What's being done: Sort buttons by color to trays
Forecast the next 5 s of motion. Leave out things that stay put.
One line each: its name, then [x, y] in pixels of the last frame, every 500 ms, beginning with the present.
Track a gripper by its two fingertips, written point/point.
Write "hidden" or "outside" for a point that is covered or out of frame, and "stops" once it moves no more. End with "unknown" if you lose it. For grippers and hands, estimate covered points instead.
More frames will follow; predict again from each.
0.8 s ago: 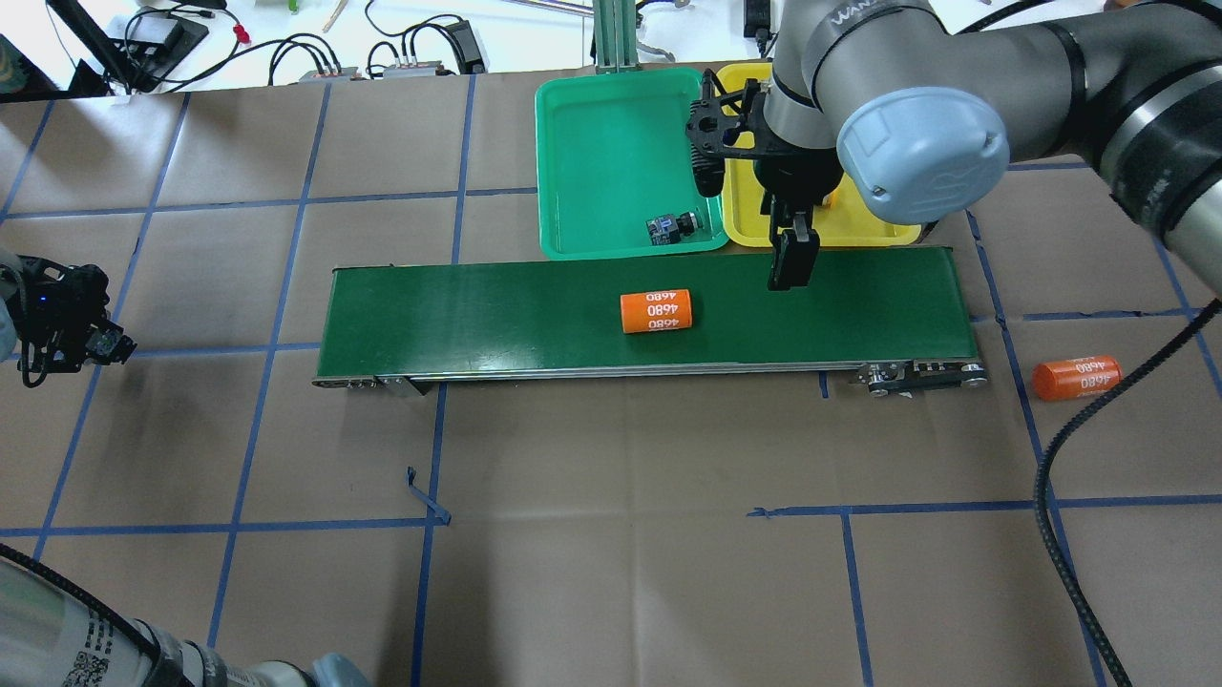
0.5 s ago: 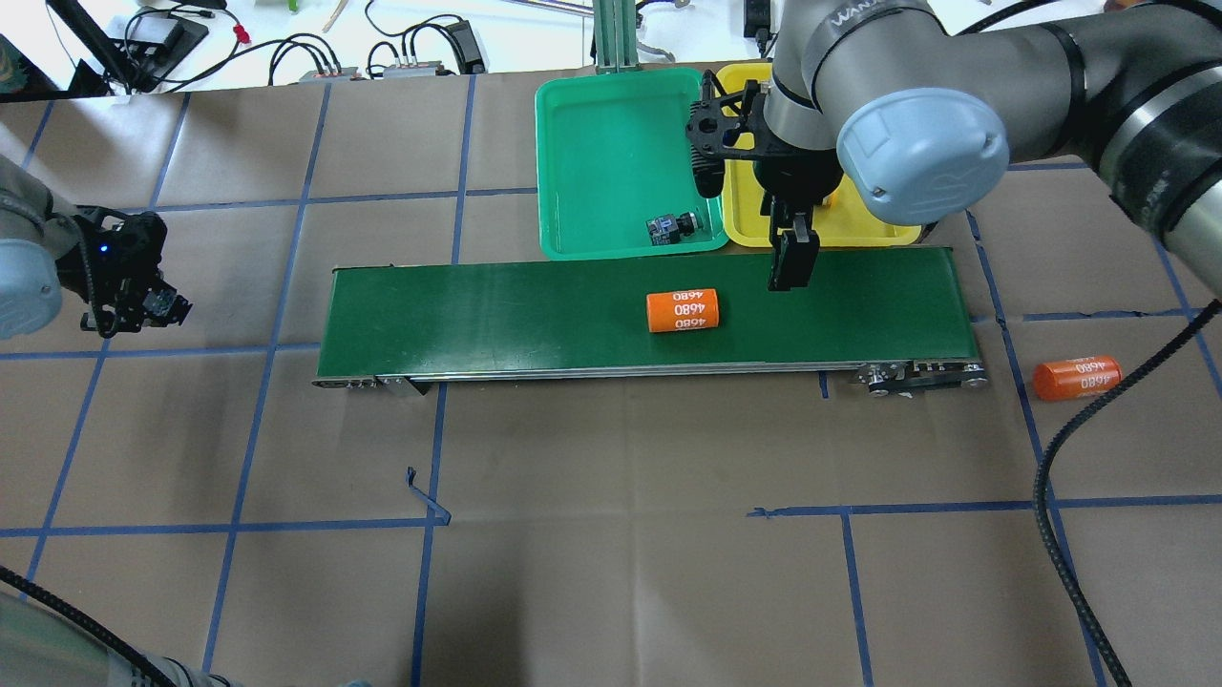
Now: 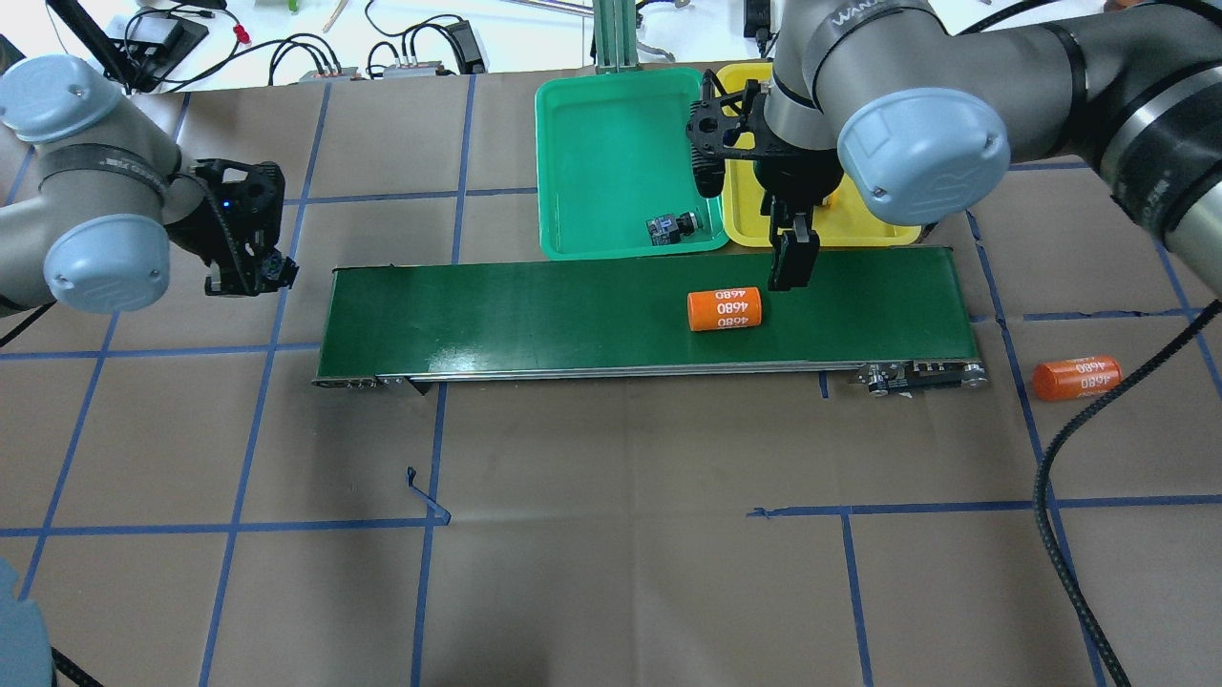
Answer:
orange cylinder marked 4680: [724, 309] [761, 309] [800, 306] [843, 305] [883, 304] [924, 302] [970, 304] [1042, 323] hidden hidden hidden
green push button: [271, 271] [360, 301] [392, 314] [425, 313] [459, 309] [499, 309] [536, 308] [575, 307] [612, 304] [650, 302] [688, 295]
robot's left gripper: [270, 260]/[266, 290] [360, 288]/[359, 317] [384, 296]/[383, 331] [367, 250]/[384, 313] [316, 208]/[366, 264] [272, 191]/[354, 226] [246, 191]/[343, 204] [235, 208]/[335, 217] stops
robot's right gripper: [776, 286]/[770, 216] [776, 286]/[770, 216] [776, 286]/[770, 216] [776, 286]/[770, 216] [776, 286]/[770, 217] [775, 287]/[769, 218] [771, 288]/[765, 219] [716, 293]/[718, 226] [635, 322]/[642, 258] [640, 334]/[645, 272] [681, 321]/[687, 265]

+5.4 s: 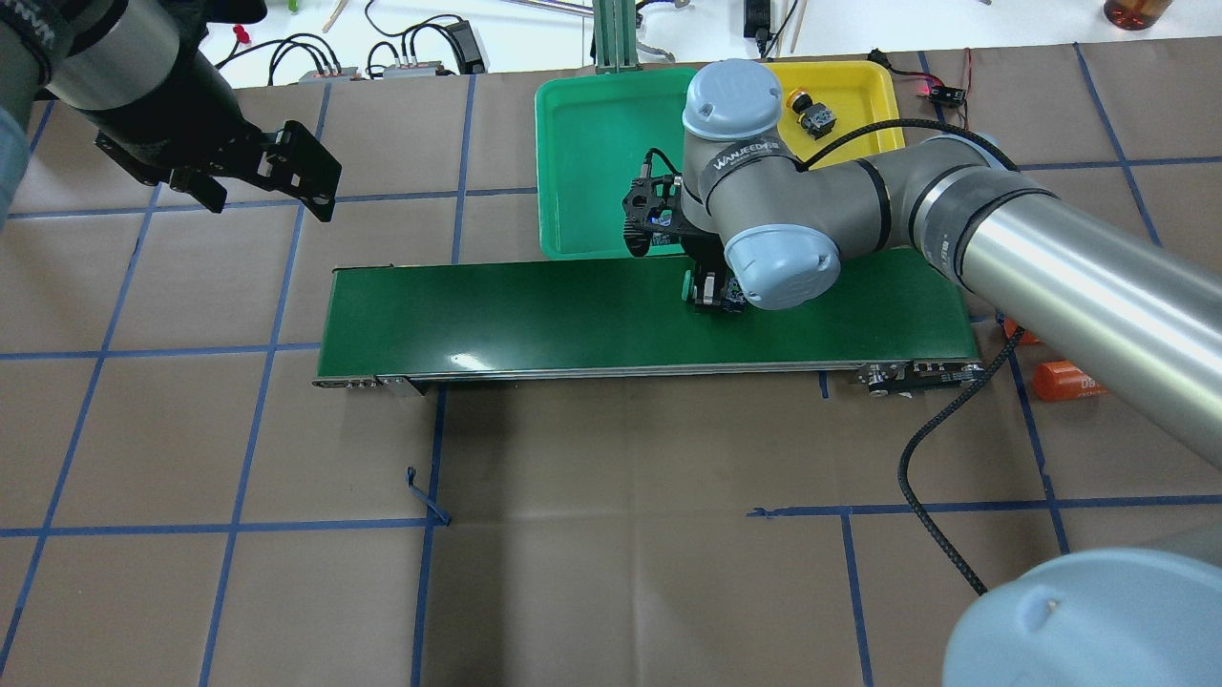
green push button: [714, 288] [739, 245] [686, 165] [665, 186] stops
robot's right gripper: [706, 307]/[709, 279] [724, 262]/[726, 235] [677, 177]/[676, 150] [637, 156]/[631, 109] [648, 149]/[653, 86] [730, 168]/[777, 121] [819, 171]/[910, 146] [860, 206]/[967, 196] [867, 224]/[978, 216] [880, 209]/[989, 205] [868, 220]/[977, 218]

